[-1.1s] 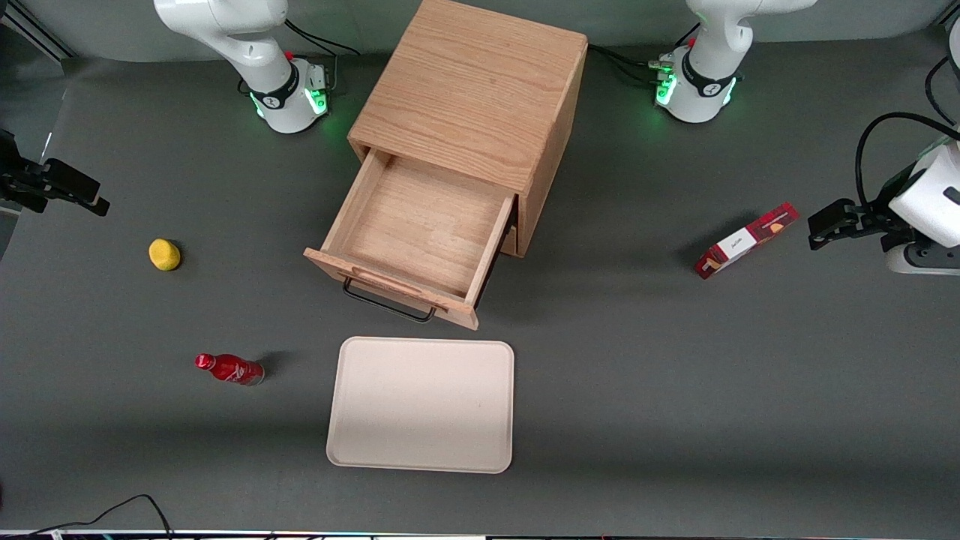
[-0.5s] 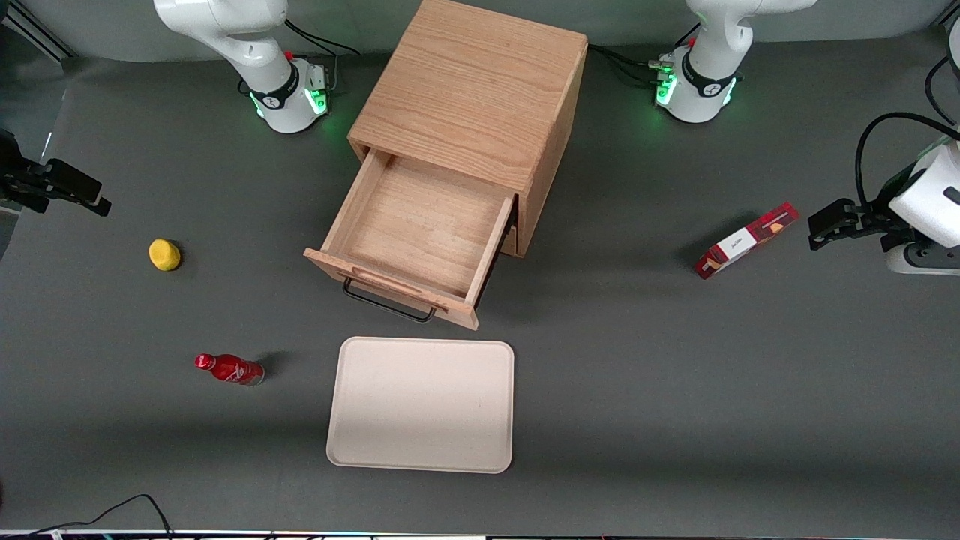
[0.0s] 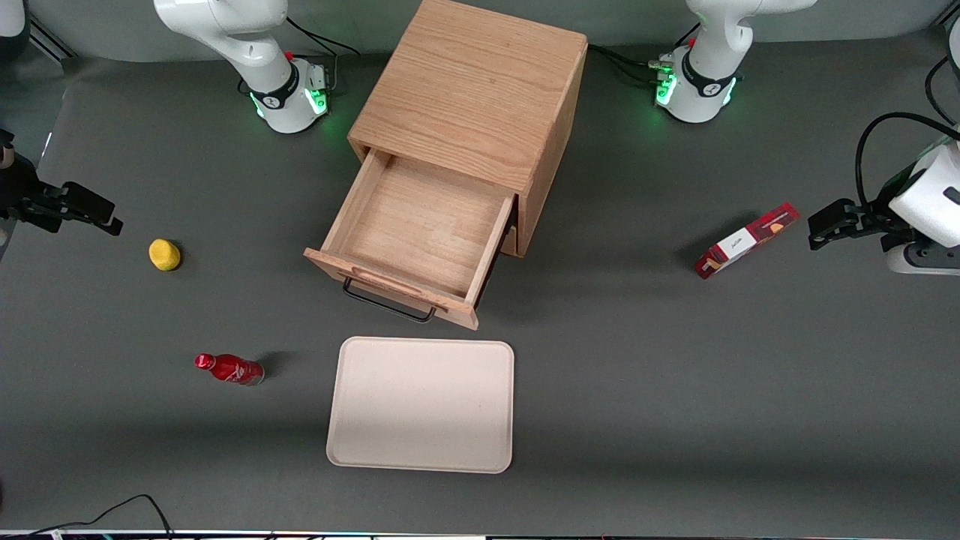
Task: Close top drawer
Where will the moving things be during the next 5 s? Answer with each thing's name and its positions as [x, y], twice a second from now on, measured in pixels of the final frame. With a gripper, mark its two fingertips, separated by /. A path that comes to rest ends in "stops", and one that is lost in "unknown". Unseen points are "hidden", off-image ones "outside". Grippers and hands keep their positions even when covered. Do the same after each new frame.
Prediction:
wooden top drawer: [415, 235] [415, 235] [415, 235] [415, 235] [415, 235] [415, 235] [415, 235] [415, 235] [417, 234] [418, 230] [426, 211]
gripper: [62, 228]/[119, 230] [80, 255]/[140, 248] [134, 300]/[193, 281] [208, 324]/[259, 292] [290, 332]/[330, 295] [330, 329]/[364, 290] [342, 332]/[373, 295] [347, 332]/[378, 297] [358, 331]/[387, 296] [364, 329]/[392, 294] [368, 310]/[396, 274]

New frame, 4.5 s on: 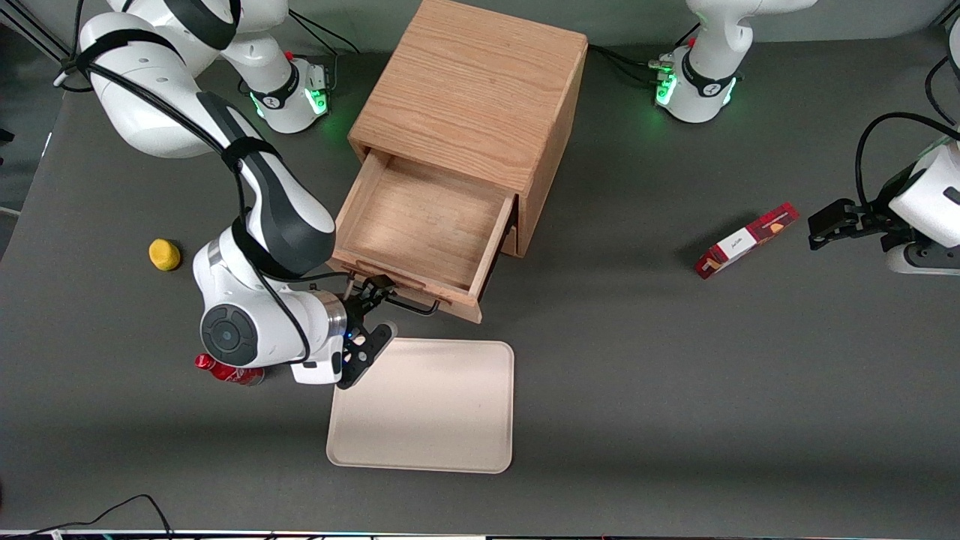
wooden top drawer: [418, 229] [426, 210] [434, 191] [440, 173] [447, 155] [454, 140] stops
gripper: [364, 329]/[392, 293] [368, 309]/[396, 273] [376, 286]/[402, 248] [386, 267]/[412, 229] [397, 251]/[422, 214] [403, 235]/[428, 197] [406, 227]/[431, 190] [406, 227]/[431, 190] [399, 234]/[427, 195] [309, 261]/[351, 232] [159, 255]/[214, 249]

